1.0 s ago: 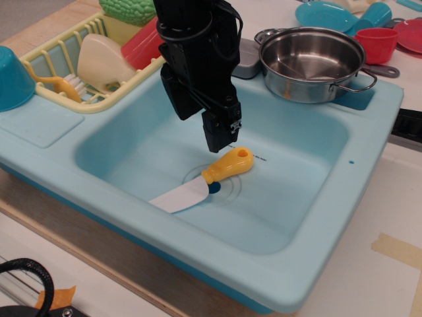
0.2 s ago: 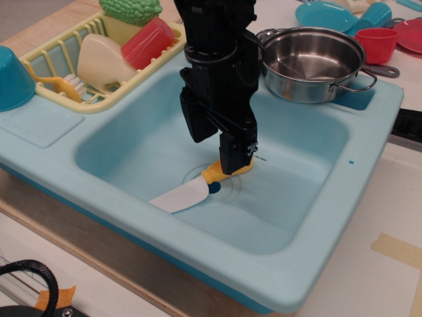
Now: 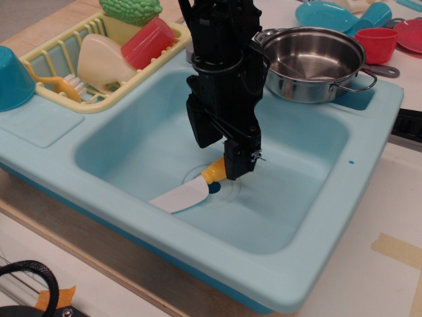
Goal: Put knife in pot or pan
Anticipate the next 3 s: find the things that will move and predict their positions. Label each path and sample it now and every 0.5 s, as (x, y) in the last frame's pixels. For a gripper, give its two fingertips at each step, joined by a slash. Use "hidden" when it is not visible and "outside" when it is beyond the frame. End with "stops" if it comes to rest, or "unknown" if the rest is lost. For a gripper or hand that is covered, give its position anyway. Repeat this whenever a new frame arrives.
yellow-handled toy knife: (200, 182) (199, 182) (196, 178) (201, 142) (211, 83) (270, 36) (302, 52)
black robot gripper: (208, 144)/(236, 176) (212, 145)/(238, 175) (216, 152)/(235, 173) (226, 117)/(245, 140) (244, 59)/(262, 84) (304, 15)/(322, 42) (338, 7)/(357, 38)

